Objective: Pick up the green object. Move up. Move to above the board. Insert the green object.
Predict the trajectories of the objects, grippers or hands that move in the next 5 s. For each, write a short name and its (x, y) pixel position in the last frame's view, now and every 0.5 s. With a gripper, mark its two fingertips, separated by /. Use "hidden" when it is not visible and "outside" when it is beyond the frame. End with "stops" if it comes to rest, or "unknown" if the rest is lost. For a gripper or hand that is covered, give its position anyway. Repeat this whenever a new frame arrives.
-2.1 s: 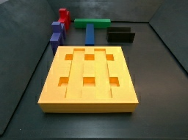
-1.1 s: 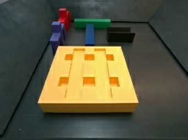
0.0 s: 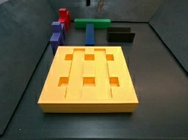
green rectangular block: (92, 23) (92, 23) (92, 23) (92, 23) (92, 23) (92, 23) (92, 23) (93, 23) (93, 22) (94, 21) (94, 18)
robot gripper: (88, 6)/(99, 11) (89, 11)/(96, 18) (91, 15)/(94, 23) (89, 13)/(91, 20) (89, 15)/(90, 22) (88, 17)/(89, 24) (89, 20)/(89, 26) (89, 20)/(90, 25) (90, 21)/(90, 24) (90, 20)/(90, 23) (91, 16)/(91, 19)

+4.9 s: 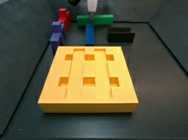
green rectangular block: (95, 20) (94, 14) hidden hidden hidden hidden hidden hidden (76, 6) (76, 34) (80, 51)
robot gripper: (91, 18)/(91, 21) (90, 12)/(90, 15) outside outside outside outside outside outside outside (66, 32)/(87, 32) (70, 51)/(89, 51)

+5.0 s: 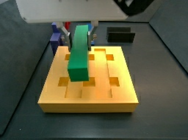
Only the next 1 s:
green rectangular block: (80, 51) (77, 64) (76, 67)
robot gripper: (70, 51)/(89, 51) (68, 64)/(85, 64) (67, 68)/(84, 68)

